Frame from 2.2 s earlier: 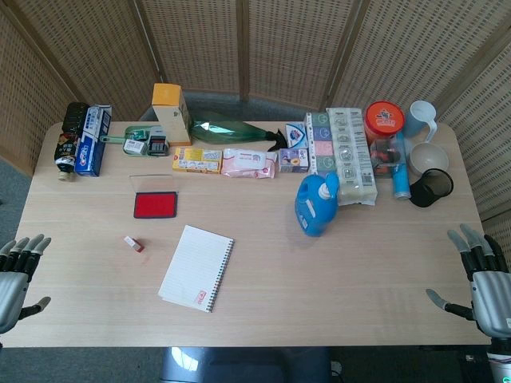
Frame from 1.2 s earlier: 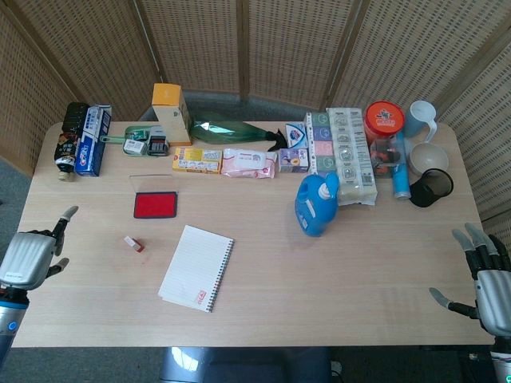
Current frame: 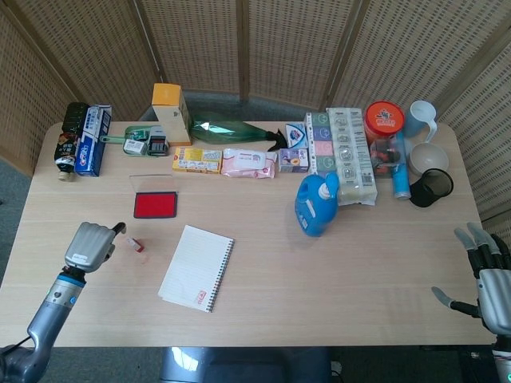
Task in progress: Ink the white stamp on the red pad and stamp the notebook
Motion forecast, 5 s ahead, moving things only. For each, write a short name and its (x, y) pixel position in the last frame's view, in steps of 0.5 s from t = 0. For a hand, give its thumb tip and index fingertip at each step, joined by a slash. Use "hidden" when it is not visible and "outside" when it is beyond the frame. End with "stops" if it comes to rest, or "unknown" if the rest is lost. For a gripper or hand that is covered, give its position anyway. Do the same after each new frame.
white stamp with red base: (134, 244) (134, 244) (134, 244) (134, 244) (134, 244) (136, 244) (136, 243) (129, 222) (129, 206) (138, 205) (141, 207)
left robot hand: (114, 247)/(125, 230) (126, 247)/(136, 232) (127, 247)/(138, 233) (128, 246)/(138, 233) (132, 244)/(141, 233) (134, 243)/(141, 235) (133, 242)/(139, 234) (125, 222)/(133, 213) (126, 207)/(134, 196) (136, 206)/(145, 196) (139, 208)/(147, 198)

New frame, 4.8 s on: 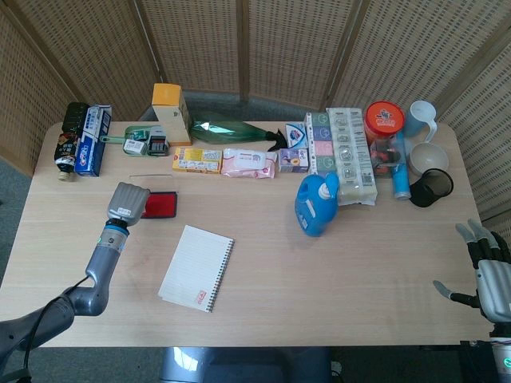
white stamp with red base: (141, 207) (141, 208) (148, 210) (166, 214) (188, 235) (204, 243) hidden hidden hidden hidden hidden
left robot hand: (138, 207)/(147, 197) (139, 209)/(148, 199) (146, 211)/(155, 201) (162, 215)/(172, 206) (185, 236)/(197, 229) (202, 244)/(215, 239) (209, 244)/(223, 239) (211, 245)/(224, 239) (211, 244)/(226, 239) (212, 244)/(226, 238) (208, 241)/(223, 235)

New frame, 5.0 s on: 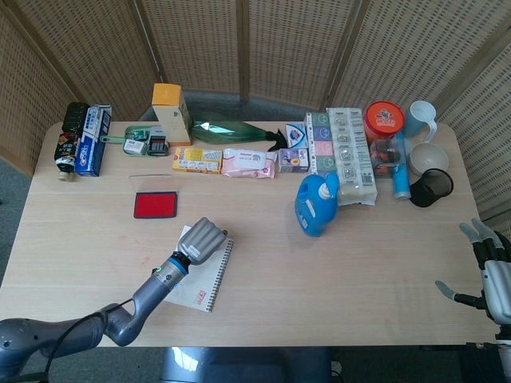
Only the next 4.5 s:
left robot hand: (208, 241)/(223, 235) (196, 227)/(212, 220) (147, 235)/(161, 226) (140, 246)/(152, 236) (140, 247)/(152, 238) (141, 248)/(153, 239) (141, 249)/(153, 239) (142, 250)/(156, 238) (142, 250)/(158, 237) (138, 246)/(150, 229)

